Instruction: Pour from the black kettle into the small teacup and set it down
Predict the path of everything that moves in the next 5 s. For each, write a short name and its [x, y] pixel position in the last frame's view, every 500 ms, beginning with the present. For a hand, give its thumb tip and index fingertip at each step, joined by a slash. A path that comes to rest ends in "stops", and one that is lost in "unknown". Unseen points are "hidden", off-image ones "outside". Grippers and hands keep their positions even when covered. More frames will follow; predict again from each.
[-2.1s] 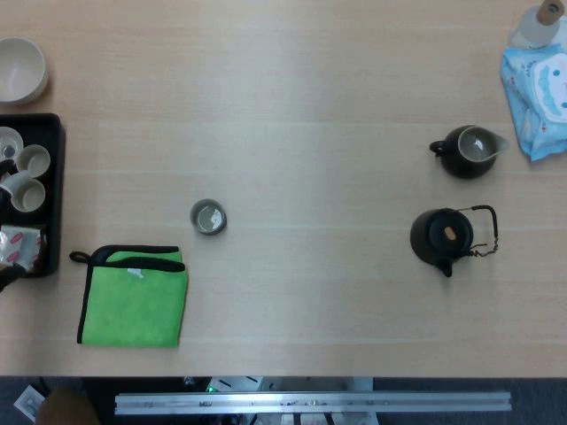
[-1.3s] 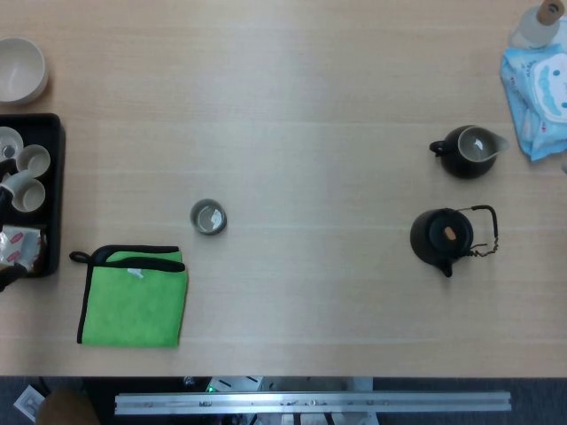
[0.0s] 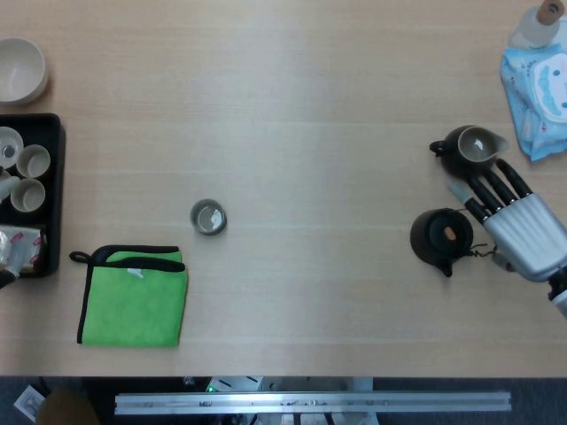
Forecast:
left robot hand: [23, 240]/[19, 179] [12, 239]/[7, 179] [13, 238]/[8, 178] [11, 238]/[4, 178] [15, 239]/[12, 178] [17, 239]/[14, 178] [20, 238]/[18, 177] [24, 238]/[22, 178] [27, 238]/[25, 178] [26, 239]/[23, 180] [23, 240]/[20, 181]
right robot hand: [493, 256]/[447, 184] [474, 257]/[415, 179] [470, 212]/[432, 132] [474, 213]/[461, 181] [470, 239]/[469, 200] [456, 237]/[476, 197] [456, 236]/[476, 196] [463, 246]/[484, 207] [473, 272]/[492, 232] [486, 279]/[477, 227] [502, 270]/[449, 199]

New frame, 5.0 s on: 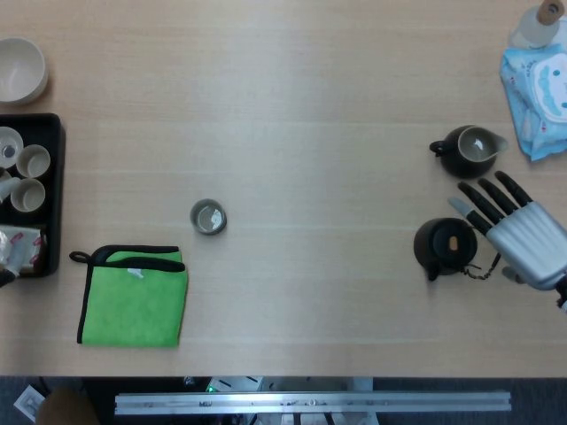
black kettle: [448, 247] [439, 243] [429, 232] [423, 217] [423, 205] stops
left robot hand: [23, 240]/[20, 181] [9, 240]/[4, 181] [5, 239]/[0, 182] [4, 238]/[0, 182] [4, 238]/[0, 182] [9, 239]/[2, 182] [3, 238]/[0, 182] [3, 239]/[0, 183] [7, 241]/[2, 184] [11, 244]/[5, 186] [13, 245]/[11, 186]
right robot hand: [502, 270]/[449, 199] [474, 273]/[416, 209] [453, 267]/[393, 203] [434, 252]/[379, 183] [432, 243]/[379, 170] [447, 250]/[397, 179] [442, 243]/[392, 171] [450, 254]/[402, 180] [456, 265]/[415, 199] [458, 269]/[427, 215] [453, 275]/[426, 222]

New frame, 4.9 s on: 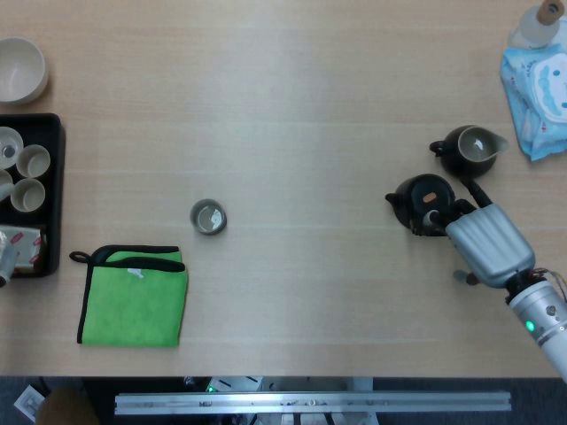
black kettle: [423, 205] [423, 205] [423, 205] [421, 211] [420, 221] [421, 226] [422, 228] [426, 228] [432, 215] [435, 207] [437, 204]
left robot hand: [13, 245]/[12, 186] [11, 244]/[7, 186] [8, 243]/[2, 186] [5, 242]/[0, 186] [3, 241]/[0, 186] [1, 241]/[0, 185] [0, 240]/[0, 184] [0, 241]/[0, 185] [4, 242]/[0, 186] [10, 244]/[5, 186] [13, 245]/[11, 186]
right robot hand: [454, 274]/[426, 221] [449, 277]/[424, 224] [446, 282]/[423, 232] [447, 287]/[430, 246] [446, 288]/[440, 264] [441, 282]/[444, 265] [432, 271]/[440, 255] [431, 259]/[445, 241] [437, 241]/[457, 223] [427, 229]/[464, 212] [422, 225]/[468, 207]

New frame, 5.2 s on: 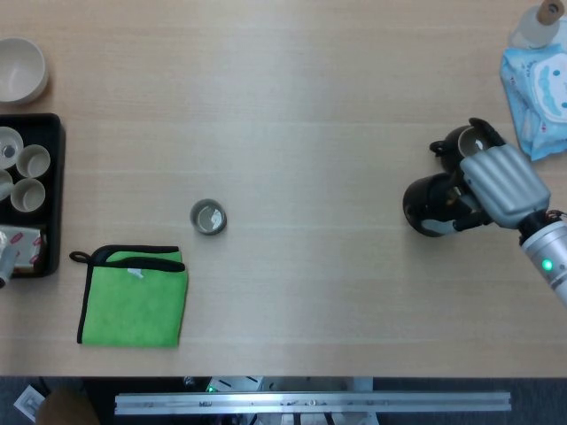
black kettle: [437, 204] [439, 201] [461, 186] [469, 178] [475, 176] [477, 174] [478, 172] [479, 170] stops
small grey teacup: [208, 217] [208, 217] [208, 217] [208, 217] [208, 217] [208, 217] [208, 217] [208, 218] [207, 219] [212, 219] [235, 219]
left robot hand: [14, 245]/[12, 186] [14, 245]/[12, 186] [16, 243]/[17, 183] [54, 237]/[67, 180] [120, 248]/[144, 193] [168, 259]/[193, 204] [192, 250]/[217, 200] [198, 243]/[220, 198] [201, 240]/[219, 201] [207, 239]/[225, 202] [229, 240]/[248, 202]
right robot hand: [423, 223]/[470, 205] [435, 193]/[472, 202] [447, 184]/[480, 191] [458, 174]/[493, 184] [464, 172]/[501, 182] [465, 171]/[503, 182] [465, 168]/[502, 180] [466, 167]/[503, 178] stops

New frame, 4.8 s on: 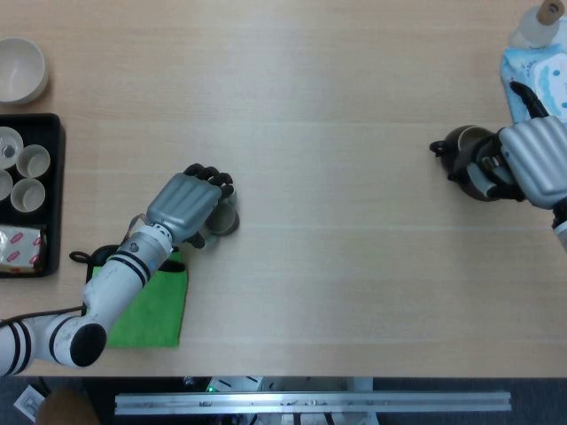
black kettle: [483, 168] [482, 168] [481, 170] [484, 170] [480, 171] [461, 172] [431, 172] [395, 182] [361, 191] [339, 194] [325, 192]
small grey teacup: [221, 218] [256, 222] [284, 228] stops
left robot hand: [215, 238]/[234, 200] [249, 243]/[270, 205] [277, 247]/[299, 210] [281, 247]/[301, 210] [272, 244]/[307, 190] [208, 200]/[235, 139] [133, 171]/[140, 99] [94, 182]/[97, 109] [70, 188]/[71, 112] [61, 190]/[61, 116] [58, 194]/[56, 118]
right robot hand: [470, 165]/[505, 176] [468, 165]/[504, 176] [468, 166]/[504, 178] [470, 166]/[507, 178] [466, 168]/[502, 179] [444, 172]/[480, 181] [410, 175]/[444, 182] [371, 188]/[402, 194] [334, 201]/[361, 205] [308, 208]/[333, 209] [291, 212]/[315, 210]

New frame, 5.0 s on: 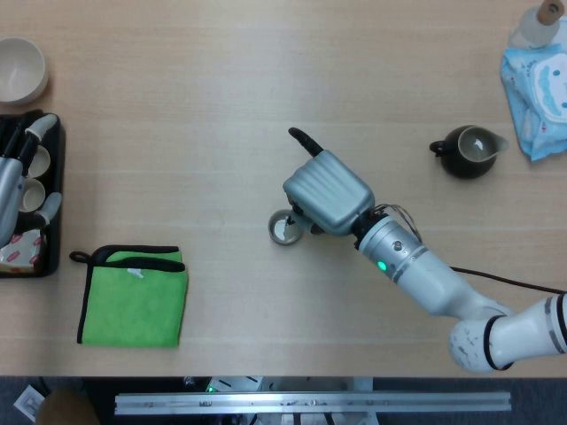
black kettle: [325, 192] [321, 188] [324, 182] [322, 189] [327, 194] [361, 197] [396, 200] [387, 207] [384, 213] stops
left robot hand: [58, 194]/[56, 118] [59, 195]/[56, 120] [61, 196]/[60, 120] [61, 197]/[59, 122] [63, 197]/[62, 122] [74, 198]/[75, 124] [84, 203]/[88, 129] [85, 205]/[89, 132] stops
right robot hand: [291, 212]/[315, 210] [288, 212]/[308, 209] [292, 208]/[312, 205] [291, 211]/[313, 209] [295, 208]/[321, 210] [336, 205]/[363, 209] [373, 205]/[403, 211] [366, 212]/[394, 216] [362, 217]/[390, 220] [362, 219]/[389, 221] [362, 220]/[384, 218]

